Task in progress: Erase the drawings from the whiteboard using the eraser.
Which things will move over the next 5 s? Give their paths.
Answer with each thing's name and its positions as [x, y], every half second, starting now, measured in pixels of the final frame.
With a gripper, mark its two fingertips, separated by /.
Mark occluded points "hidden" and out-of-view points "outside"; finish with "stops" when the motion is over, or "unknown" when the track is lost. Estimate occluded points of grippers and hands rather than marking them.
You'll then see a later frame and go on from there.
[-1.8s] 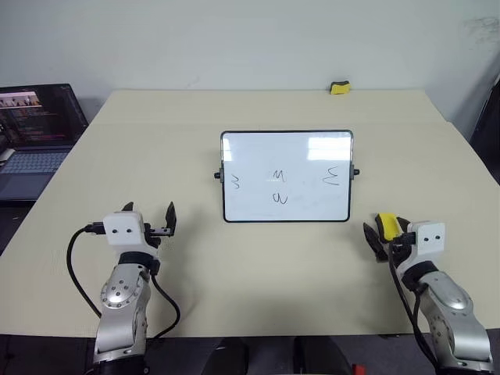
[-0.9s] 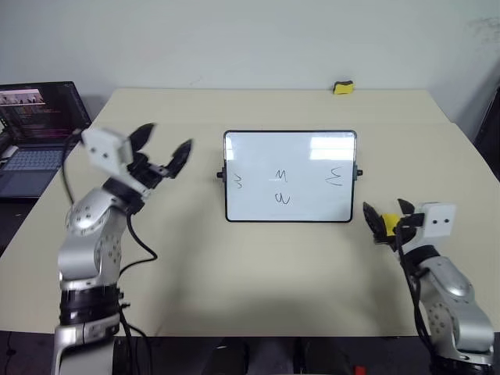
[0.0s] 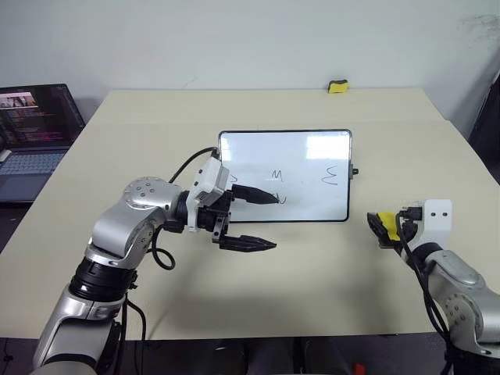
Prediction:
yellow and black eraser: [387, 227] [387, 227] [388, 223] [383, 210] [348, 156] [345, 166] [327, 189] [315, 199] [322, 183] [333, 178] [328, 192]
left gripper: [279, 201]/[277, 245] [277, 195]/[278, 237] [274, 195]/[276, 237] [248, 184]/[260, 219] [245, 174]/[261, 207] [258, 179]/[271, 213] [257, 180]/[270, 214] [255, 181]/[269, 214] [254, 182]/[268, 215] stops
right gripper: [367, 213]/[398, 216] [370, 218]/[395, 217] [375, 216]/[391, 214] [367, 202]/[387, 202] [333, 148]/[354, 146] [331, 158]/[350, 155] [313, 184]/[331, 179] [301, 195]/[318, 190] [308, 179]/[325, 173] [321, 174]/[338, 168] [316, 188]/[332, 182]

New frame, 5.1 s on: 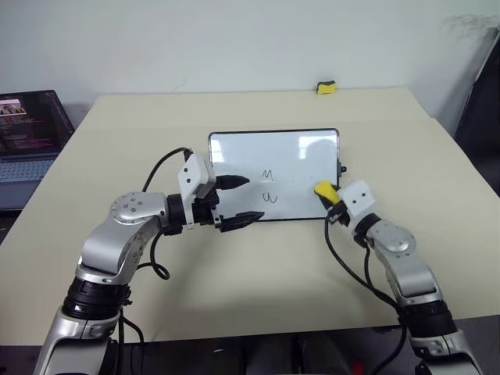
yellow and black eraser: [327, 194] [330, 194] [307, 176] [289, 161] [283, 152] [290, 163] [301, 195] [296, 172] [280, 175] [279, 179] [279, 157]
left gripper: [250, 180]/[265, 213] [246, 180]/[262, 212] [224, 179]/[244, 206] [209, 181]/[230, 206] [211, 183]/[231, 209] [210, 189]/[229, 214] [210, 190]/[231, 213] [214, 193]/[234, 218] [217, 189]/[237, 214] [209, 187]/[230, 211] [206, 189]/[228, 213]
right gripper: [315, 191]/[331, 184] [317, 191]/[334, 184] [293, 175]/[309, 165] [277, 162]/[291, 150] [273, 155]/[286, 142] [277, 164]/[292, 153] [285, 193]/[302, 184] [281, 171]/[297, 161] [270, 178]/[283, 166] [269, 183]/[281, 170] [270, 162]/[280, 148]

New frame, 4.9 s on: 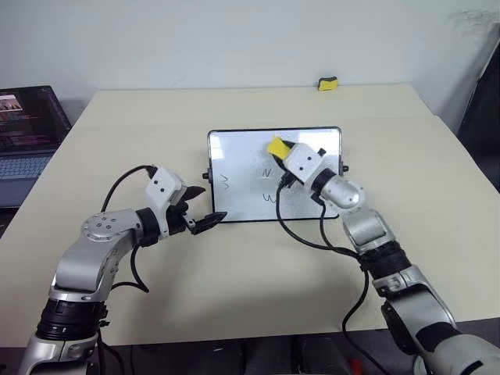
yellow and black eraser: [280, 149] [272, 190] [275, 163] [273, 188] [281, 164] [282, 168] [280, 184] [279, 190] [284, 188] [295, 179] [307, 169]
left gripper: [205, 189]/[227, 213] [207, 190]/[229, 213] [208, 190]/[230, 214] [209, 190]/[230, 214] [210, 191]/[231, 215] [210, 191]/[231, 215] [210, 191]/[231, 216] [210, 193]/[231, 217] [211, 194]/[231, 219] stops
right gripper: [271, 153]/[282, 140] [265, 196]/[272, 181] [267, 167]/[277, 153] [266, 194]/[274, 179] [274, 169]/[283, 155] [275, 173]/[284, 159] [273, 188]/[282, 174] [272, 196]/[277, 180] [277, 194]/[280, 178] [288, 184]/[293, 168] [299, 174]/[306, 159]

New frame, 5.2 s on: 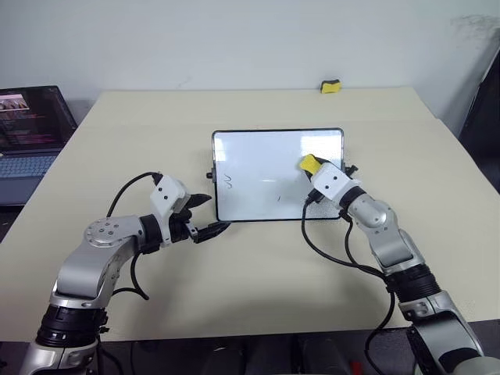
yellow and black eraser: [312, 166] [298, 188] [285, 202] [276, 206] [270, 198] [270, 194] [247, 174] [228, 163] [227, 192] [229, 197] [225, 178]
left gripper: [212, 197]/[231, 223] [214, 199]/[233, 224] [214, 200]/[233, 225] [212, 200]/[231, 225] [206, 198]/[226, 222] [194, 191]/[216, 211] [184, 195]/[209, 212] [178, 197]/[204, 213] [178, 197]/[205, 214] [177, 200]/[203, 216] [177, 202]/[203, 218]
right gripper: [304, 170]/[312, 155] [291, 193]/[298, 178] [278, 208]/[281, 192] [270, 212]/[272, 196] [263, 204]/[267, 188] [258, 198]/[269, 184] [239, 179]/[245, 164] [223, 170]/[225, 153] [223, 200]/[226, 184] [225, 205]/[226, 189] [221, 186]/[223, 170]

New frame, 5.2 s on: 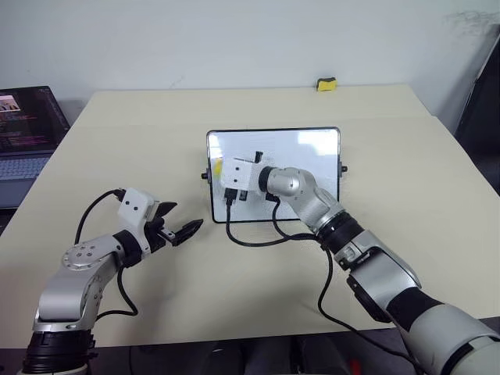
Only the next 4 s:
yellow and black eraser: [223, 168] [235, 178] [252, 170] [288, 177] [325, 194] [363, 211] [384, 222] [385, 226] [391, 233]
left gripper: [177, 203]/[203, 220] [189, 195]/[213, 215] [203, 186]/[225, 208] [228, 181]/[246, 209] [261, 195]/[271, 227] [294, 208]/[296, 244] [311, 214]/[311, 252] [254, 204]/[268, 230] [168, 209]/[202, 218]
right gripper: [218, 176]/[221, 159] [227, 184]/[233, 169] [239, 175]/[252, 161] [273, 180]/[289, 167] [311, 194]/[327, 183] [350, 207]/[366, 200] [369, 215]/[391, 209] [349, 218]/[380, 210] [348, 234]/[384, 224]

